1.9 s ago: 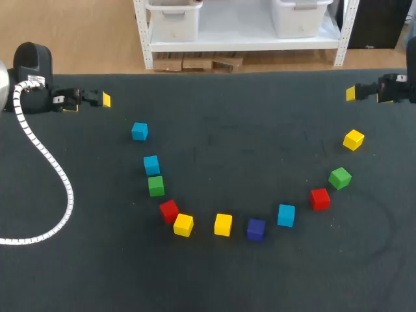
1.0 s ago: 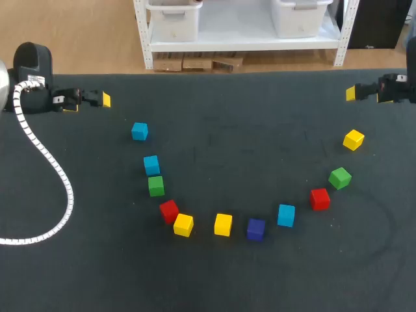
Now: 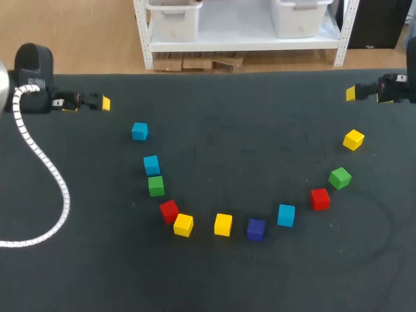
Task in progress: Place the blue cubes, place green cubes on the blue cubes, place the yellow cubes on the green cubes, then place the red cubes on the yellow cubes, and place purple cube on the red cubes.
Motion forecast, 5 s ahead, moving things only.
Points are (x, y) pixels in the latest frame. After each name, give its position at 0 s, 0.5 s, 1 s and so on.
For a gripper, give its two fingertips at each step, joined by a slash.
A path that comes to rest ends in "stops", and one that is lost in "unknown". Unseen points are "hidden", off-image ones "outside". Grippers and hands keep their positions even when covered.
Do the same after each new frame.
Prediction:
robot's left gripper: (75, 106)/(106, 106) (80, 91)/(105, 107) (91, 80)/(101, 107) (114, 93)/(118, 121) (128, 109)/(132, 137) (136, 131)/(140, 160) (141, 139)/(143, 166) (142, 147)/(144, 173) (142, 148)/(144, 174) (146, 149)/(148, 173) (148, 157)/(148, 166)

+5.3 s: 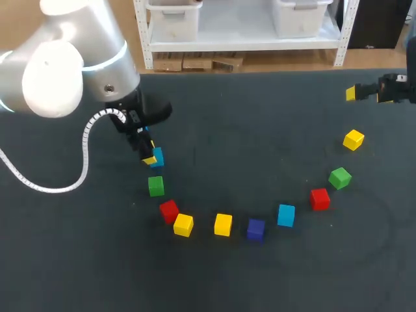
light blue cube: (156, 157) (166, 149) (180, 146) (195, 151) (203, 148) (212, 153) (215, 157) (214, 160) stops
robot's left gripper: (151, 152)/(152, 160) (162, 142)/(162, 152) (175, 138)/(174, 148) (191, 145)/(190, 155) (200, 142)/(199, 152) (208, 147)/(208, 156) (211, 151)/(211, 160) (210, 154)/(210, 162) (211, 154)/(210, 162) (211, 152)/(211, 165) (212, 151)/(211, 167)

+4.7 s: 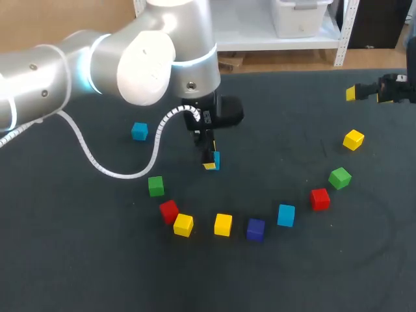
light blue cube: (140, 131) (140, 131) (140, 131) (140, 131) (140, 131) (140, 131) (140, 131) (140, 131) (140, 131) (148, 132) (156, 133)
robot's left gripper: (212, 152)/(211, 166) (212, 153)/(211, 165) (213, 154)/(213, 163) (213, 153)/(213, 164) (207, 129)/(209, 154) (177, 114)/(172, 140) (153, 115)/(144, 139) (147, 116)/(137, 140) (144, 117)/(136, 137) (144, 122)/(141, 129) (153, 111)/(152, 119)

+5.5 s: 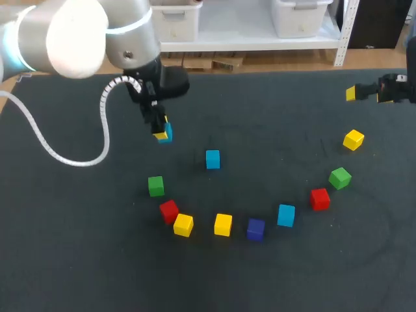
light blue cube: (164, 133) (170, 145) (175, 156) (177, 161) (177, 161) (177, 161) (177, 161) (177, 161) (177, 161) (177, 160) (182, 157)
robot's left gripper: (164, 127)/(163, 136) (169, 137)/(168, 147) (163, 107)/(163, 137) (159, 105)/(160, 134) (159, 105)/(160, 134) (175, 117)/(167, 149) (184, 138)/(169, 169) (187, 142)/(171, 171) (186, 143)/(171, 170) (182, 153)/(177, 163) (186, 151)/(182, 161)

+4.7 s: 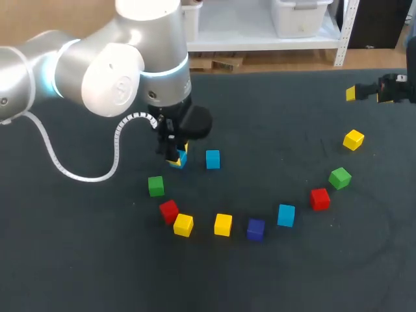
light blue cube: (178, 159) (185, 157) (192, 160) stops
robot's left gripper: (183, 153)/(178, 162) (188, 150)/(186, 160) (195, 153)/(194, 163) (196, 152)/(195, 161) (196, 153)/(195, 162) (196, 153)/(196, 162) (197, 147)/(196, 171) (197, 149)/(196, 165) (198, 152)/(197, 162) (198, 152)/(198, 162) (198, 151)/(198, 167)

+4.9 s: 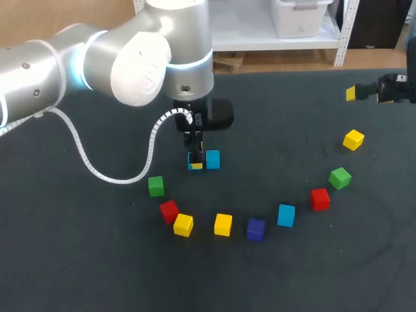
robot's left gripper: (198, 153)/(198, 165) (200, 138)/(199, 165) (192, 134)/(192, 163) (170, 135)/(169, 165) (142, 125)/(139, 157) (138, 124)/(134, 156) stops
robot's right gripper: (350, 97)/(379, 100) (350, 97)/(379, 100) (350, 97)/(379, 100) (350, 97)/(379, 100) (350, 97)/(379, 100) (350, 97)/(379, 100) (350, 97)/(379, 100) (350, 97)/(379, 100) (345, 96)/(374, 93) (350, 119)/(371, 99) (378, 147)/(379, 115)

